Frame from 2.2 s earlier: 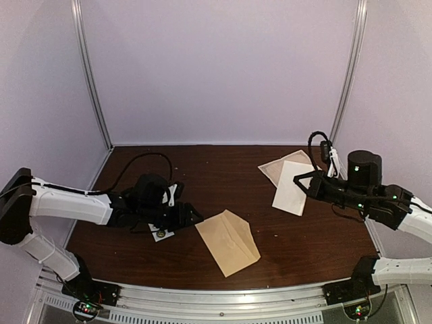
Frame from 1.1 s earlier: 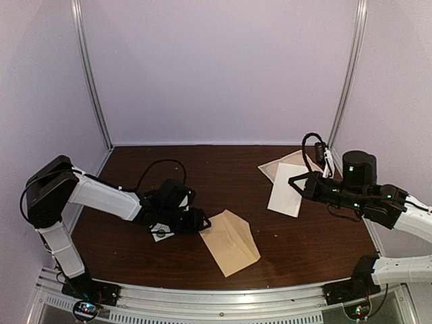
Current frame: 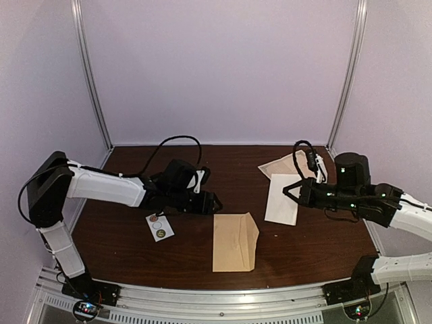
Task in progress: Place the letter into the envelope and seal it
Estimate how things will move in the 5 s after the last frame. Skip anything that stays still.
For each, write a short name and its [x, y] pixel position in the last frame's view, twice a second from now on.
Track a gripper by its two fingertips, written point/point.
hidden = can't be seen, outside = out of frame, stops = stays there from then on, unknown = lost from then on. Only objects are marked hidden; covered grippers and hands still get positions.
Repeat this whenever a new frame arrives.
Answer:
folded white paper: [283, 199] [268, 222] [260, 231] [258, 234] [259, 242] [258, 245] [256, 245] [252, 245] [246, 246] stops
robot's left gripper: [208, 207]/[222, 207] [201, 224]/[214, 222] [202, 229]/[214, 227] [203, 238]/[213, 236] [208, 244]/[216, 243] [211, 245]/[218, 245] stops
robot's right gripper: [284, 190]/[284, 190] [267, 215]/[267, 215] [259, 225]/[259, 225] [257, 228]/[257, 228] [260, 237]/[260, 237] [260, 239]/[260, 239] [256, 239]/[256, 239] [254, 241]/[254, 241] [246, 241]/[246, 241] [239, 237]/[246, 239] [250, 231]/[261, 232]

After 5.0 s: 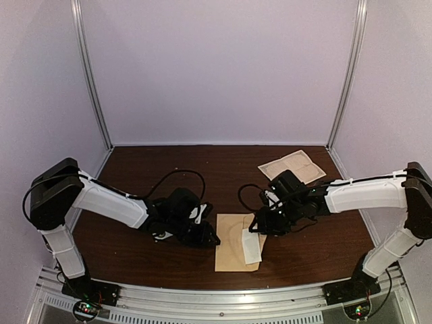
brown envelope: [239, 242] [239, 242] [237, 242] [236, 242] [231, 243] stops
folded white paper: [246, 246] [246, 246] [244, 247] [239, 249] [231, 250] [229, 250] [229, 250] [229, 249] [228, 249] stops
robot's left gripper: [214, 243]/[220, 243] [214, 244]/[219, 243] [214, 245]/[218, 244] [215, 247]/[218, 247] [217, 250]/[220, 249] [216, 237]/[223, 236] [208, 241]/[216, 241] [202, 244]/[211, 244] [205, 247]/[211, 247] stops
robot's right gripper: [250, 230]/[260, 232] [256, 237]/[261, 238] [256, 243]/[258, 244] [252, 247]/[252, 247] [243, 248]/[243, 248] [242, 241]/[245, 241] [242, 250]/[247, 251] [239, 255]/[244, 256] [238, 256]/[242, 257] [235, 256]/[237, 256] [234, 256]/[234, 256]

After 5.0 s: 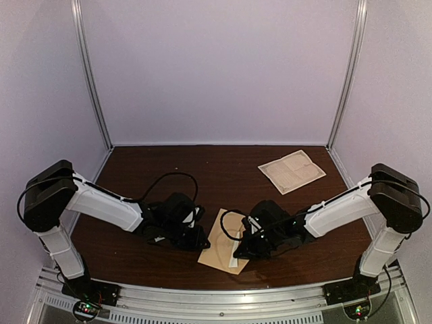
folded white paper: [225, 248] [225, 248] [227, 248] [228, 250] [229, 250] [236, 247] [234, 248] [231, 248] stops
robot's right gripper: [234, 256]/[234, 256] [231, 256]/[231, 256] [239, 255]/[239, 255] [235, 257]/[235, 257] [239, 255]/[239, 255] [246, 253]/[246, 253] [239, 254]/[239, 254] [237, 246]/[245, 249] [242, 248]/[247, 249] [245, 250]/[247, 251] [243, 250]/[243, 250]

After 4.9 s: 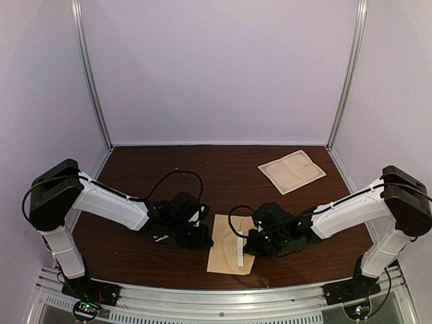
brown envelope: [233, 244] [232, 244] [232, 244] [232, 244] [230, 244] [227, 244] [225, 243] stops
folded white paper: [230, 248] [228, 248] [227, 248] [226, 248] [225, 248] [222, 248] [220, 248] [218, 247] stops
robot's left gripper: [210, 244]/[213, 244] [211, 244]/[212, 244] [209, 243]/[211, 243] [208, 237]/[211, 236] [210, 239]/[212, 238] [210, 241]/[211, 241] [210, 244]/[210, 244] [195, 233]/[199, 232] [198, 241]/[202, 240] stops
robot's right gripper: [244, 250]/[244, 250] [239, 250]/[239, 250] [241, 248]/[242, 248] [241, 243]/[246, 245] [238, 247]/[242, 248] [237, 249]/[237, 249] [231, 247]/[231, 247] [231, 247]/[231, 247] [231, 247]/[231, 247] [229, 247]/[229, 247] [227, 246]/[227, 246]

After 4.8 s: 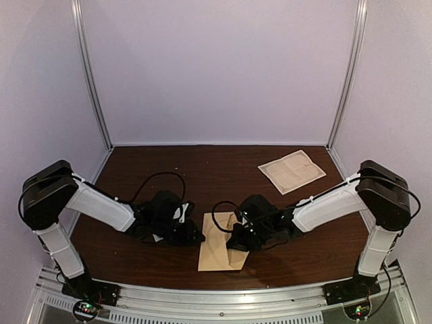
beige letter sheet with ornate border: [292, 171] [292, 171] [292, 171] [292, 171] [292, 171] [290, 175] [289, 197] [284, 211] [280, 221] stops
robot's left gripper: [201, 240]/[205, 239] [191, 230]/[202, 229] [161, 166]/[178, 163] [121, 159]/[138, 159] [117, 162]/[135, 163] [118, 164]/[136, 165] [121, 164]/[138, 165] [150, 175]/[166, 177] [207, 190]/[223, 191] [244, 209]/[256, 210] [250, 224]/[261, 225]
robot's right gripper: [227, 246]/[227, 246] [229, 228]/[238, 231] [272, 178]/[295, 185] [281, 175]/[303, 180] [272, 175]/[290, 178] [270, 184]/[287, 188] [272, 209]/[287, 215] [261, 231]/[277, 239] [300, 189]/[318, 199] [312, 192]/[326, 201] [303, 185]/[311, 192]

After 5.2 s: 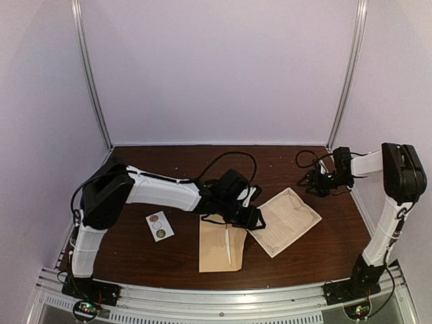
beige letter sheet with ornate border: [280, 221] [280, 223] [278, 226] [279, 226] [285, 214] [277, 196] [261, 200] [258, 201] [252, 201] [239, 191] [240, 180]
robot's left gripper: [254, 226]/[265, 227] [250, 225]/[259, 226] [248, 223]/[258, 224] [248, 223]/[258, 224] [241, 193]/[257, 196] [223, 163]/[240, 169] [216, 169]/[230, 178] [222, 191]/[226, 198] [224, 198]/[224, 198] [217, 191]/[217, 191] [215, 181]/[215, 181]
robot's right gripper: [298, 184]/[306, 191] [289, 192]/[295, 197] [292, 197]/[295, 200] [289, 204]/[289, 204] [299, 178]/[299, 178] [286, 152]/[286, 152] [271, 154]/[271, 154] [268, 153]/[268, 153] [267, 154]/[267, 154] [270, 142]/[271, 146] [288, 131]/[291, 133]

